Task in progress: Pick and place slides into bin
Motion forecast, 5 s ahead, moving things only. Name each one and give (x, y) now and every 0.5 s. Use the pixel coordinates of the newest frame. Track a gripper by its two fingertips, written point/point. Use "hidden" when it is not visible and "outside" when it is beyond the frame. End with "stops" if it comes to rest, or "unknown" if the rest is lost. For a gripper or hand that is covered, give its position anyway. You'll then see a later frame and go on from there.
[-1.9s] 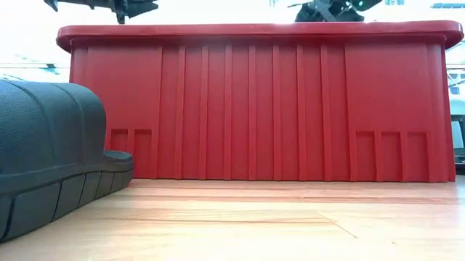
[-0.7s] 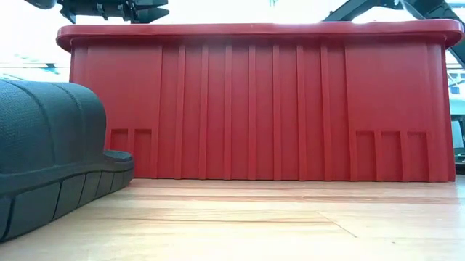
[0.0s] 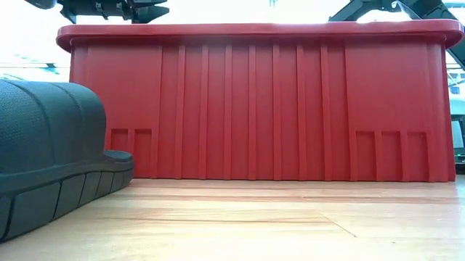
left gripper: (169, 10)/(167, 1) (169, 10)/(167, 1) (169, 10)/(167, 1) (169, 12)/(167, 2) (169, 13)/(167, 2) (169, 14)/(167, 3) (170, 14)/(168, 3) (171, 12)/(168, 1) (171, 12)/(168, 1) (169, 0)/(161, 0) outside
right gripper: (302, 98)/(314, 102) (305, 98)/(317, 102) (304, 98)/(315, 102) (299, 98)/(311, 102) (295, 98)/(307, 102) (289, 97)/(303, 101) (281, 95)/(297, 99) (276, 94)/(295, 99) (275, 87)/(294, 91) (260, 51)/(278, 57) outside

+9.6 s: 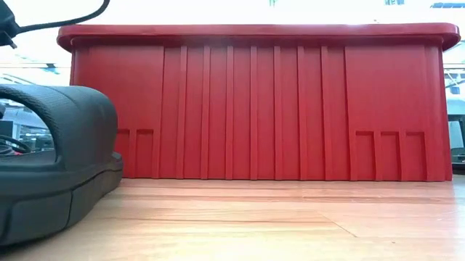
black slide sandal: hidden hidden hidden hidden (1, 130) (6, 79) (9, 41) hidden hidden hidden (203, 34)

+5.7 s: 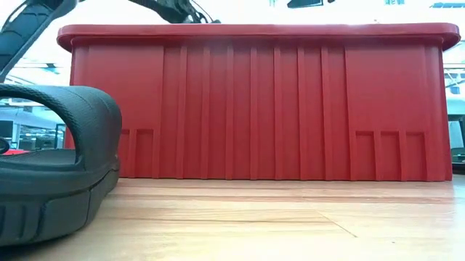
left gripper: (203, 49)/(212, 44) (214, 70)/(223, 64) (225, 90)/(235, 85) (233, 94)/(243, 89) (240, 94)/(250, 89) (241, 94)/(251, 89) (243, 94)/(253, 89) (243, 91)/(254, 87) (243, 90)/(254, 85) (241, 81)/(253, 76) (238, 75)/(250, 71)
right gripper: (287, 5)/(290, 7) (282, 17)/(286, 19) (277, 28)/(283, 32) (276, 30)/(282, 34) (276, 30)/(282, 34) (276, 30)/(282, 34) (277, 31)/(283, 35) (281, 35)/(287, 38) (276, 35)/(282, 38) stops

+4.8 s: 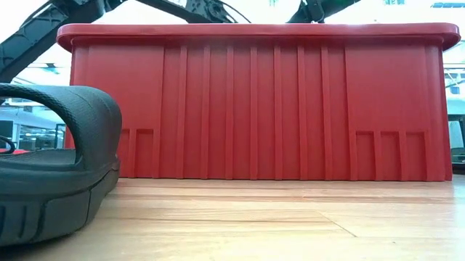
left gripper: (238, 75)/(250, 71) (238, 74)/(250, 70) (232, 81)/(243, 76) (228, 86)/(240, 82) (225, 90)/(237, 86) (221, 93)/(233, 89) (216, 95)/(228, 91) (216, 96)/(228, 91) (220, 92)/(232, 88) (222, 89)/(233, 85) (223, 87)/(235, 83)

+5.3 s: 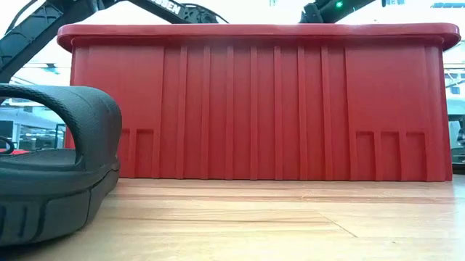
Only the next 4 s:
left gripper: (224, 86)/(235, 81) (231, 72)/(243, 68) (230, 71)/(241, 67) (232, 62)/(244, 58) (235, 60)/(247, 55) (238, 66)/(249, 62) (237, 70)/(249, 65) (232, 74)/(244, 69) (227, 78)/(238, 74)

